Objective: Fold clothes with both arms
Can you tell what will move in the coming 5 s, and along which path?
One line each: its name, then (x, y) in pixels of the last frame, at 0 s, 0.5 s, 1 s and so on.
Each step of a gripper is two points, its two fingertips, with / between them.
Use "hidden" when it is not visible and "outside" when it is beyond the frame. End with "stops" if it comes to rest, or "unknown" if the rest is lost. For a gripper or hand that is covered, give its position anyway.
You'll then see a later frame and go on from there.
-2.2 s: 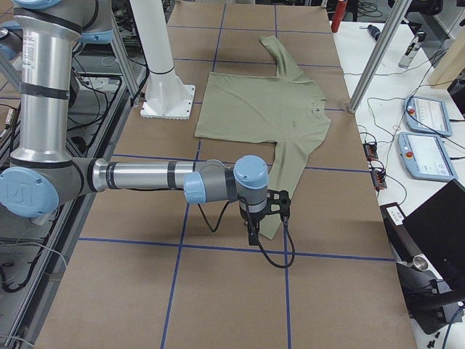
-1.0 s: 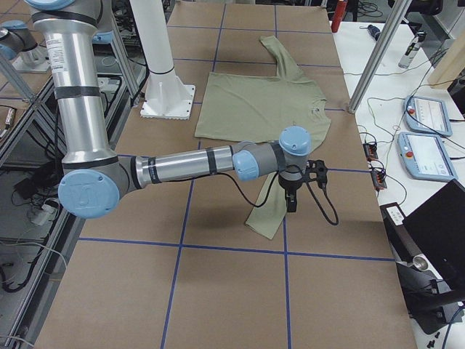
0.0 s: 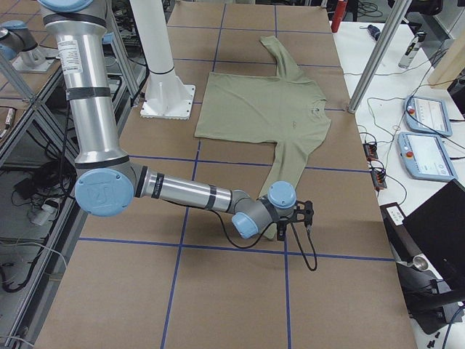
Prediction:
olive green long-sleeve shirt: (270, 119) (270, 119) (270, 119) (270, 118) (270, 118) (270, 117) (270, 115) (268, 112) (266, 110) stops
robot's right gripper: (283, 214)/(282, 235) (274, 221)/(272, 240) (271, 225)/(270, 242) (271, 230)/(270, 239) (274, 228)/(274, 228) (282, 198)/(282, 198) (290, 151)/(290, 152) (295, 110)/(295, 110) (301, 85)/(301, 85) (291, 79)/(291, 80) (285, 79)/(285, 80)

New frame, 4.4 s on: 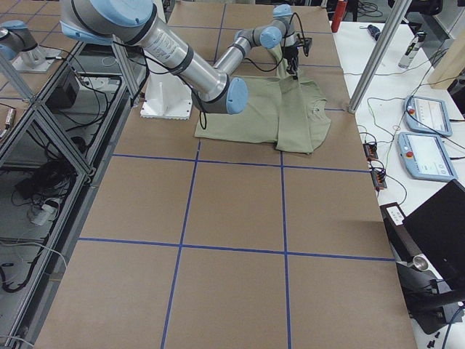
robot's left gripper: outside outside outside outside outside (277, 6)/(273, 13) (268, 25)/(265, 30) (263, 33)/(261, 38) (262, 36)/(262, 39) stops
robot's right gripper: (295, 79)/(295, 79) (285, 79)/(285, 80) (288, 78)/(288, 79) (297, 67)/(295, 77) (312, 71)/(311, 82) (322, 104)/(326, 117) (319, 128)/(326, 144) (318, 130)/(324, 147) stops

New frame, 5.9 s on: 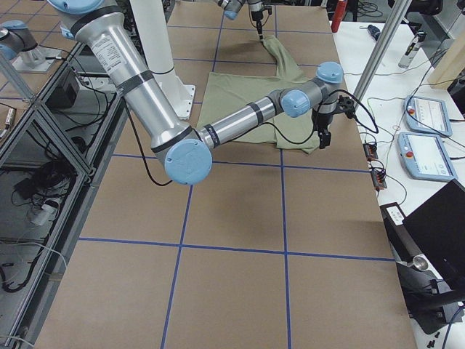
robot's left gripper: (261, 41)/(261, 41) (267, 38)/(267, 38) (283, 40)/(283, 40) (292, 55)/(292, 55) (290, 84)/(290, 84) (280, 106)/(280, 107) (272, 113)/(272, 116) (281, 94)/(281, 99) (290, 65)/(287, 71) (291, 52)/(286, 57) (291, 51)/(285, 56)
robot's right gripper: (315, 132)/(321, 148) (315, 132)/(321, 148) (315, 131)/(322, 147) (316, 130)/(322, 147) (316, 131)/(322, 147) (316, 131)/(322, 148) (315, 131)/(321, 147) (308, 122)/(311, 138) (296, 104)/(298, 117) (284, 100)/(286, 109) (279, 106)/(283, 113)

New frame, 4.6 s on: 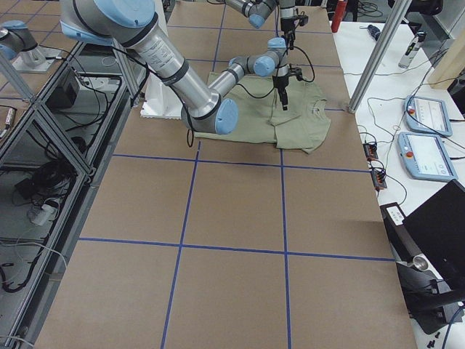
robot's left gripper: (291, 52)/(285, 56) (291, 51)/(285, 56) (291, 51)/(285, 56) (291, 51)/(285, 56) (291, 51)/(285, 56) (291, 51)/(285, 56) (291, 51)/(285, 56) (291, 51)/(285, 56) (290, 51)/(285, 56) (290, 51)/(285, 55) (277, 45)/(273, 49)
robot's right gripper: (282, 102)/(285, 111) (278, 107)/(282, 114) (277, 109)/(279, 114) (276, 110)/(278, 114) (276, 111)/(278, 113) (276, 112)/(277, 114) (279, 113)/(279, 113) (291, 121)/(292, 121) (300, 133)/(300, 133) (297, 126)/(301, 132) (273, 115)/(274, 128)

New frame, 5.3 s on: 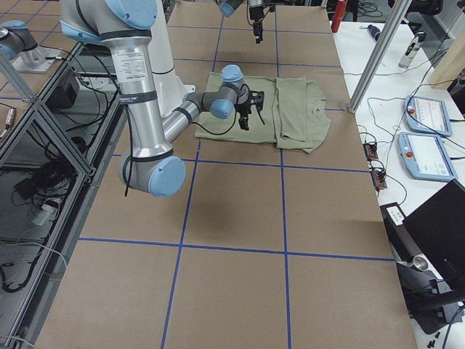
robot's left gripper: (261, 43)/(258, 46) (232, 58)/(231, 59) (218, 68)/(217, 72) (216, 73)/(215, 76) (214, 75)/(214, 78) (214, 74)/(213, 77) stops
robot's right gripper: (250, 115)/(248, 130) (232, 115)/(228, 130) (232, 115)/(227, 130) (232, 115)/(227, 130) (232, 116)/(227, 131) (232, 116)/(227, 131) (232, 116)/(227, 131) (232, 116)/(227, 131) (232, 117)/(226, 132) (223, 128)/(212, 140) (208, 127)/(197, 138)

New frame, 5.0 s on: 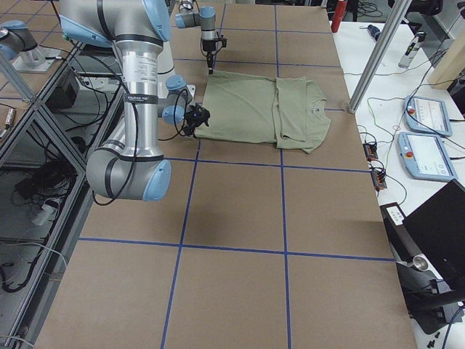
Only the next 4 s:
robot's left gripper: (211, 75)/(211, 75) (211, 75)/(211, 75) (211, 75)/(211, 75) (211, 75)/(211, 75) (211, 75)/(211, 75) (211, 73)/(210, 74) (209, 63)/(209, 63) (205, 37)/(205, 37) (232, 48)/(232, 48)
robot's right gripper: (207, 127)/(196, 138) (204, 131)/(193, 142) (202, 131)/(193, 140) (201, 130)/(193, 138) (201, 130)/(194, 137) (199, 134)/(198, 134) (196, 119)/(196, 120) (191, 95)/(191, 95) (216, 92)/(216, 93)

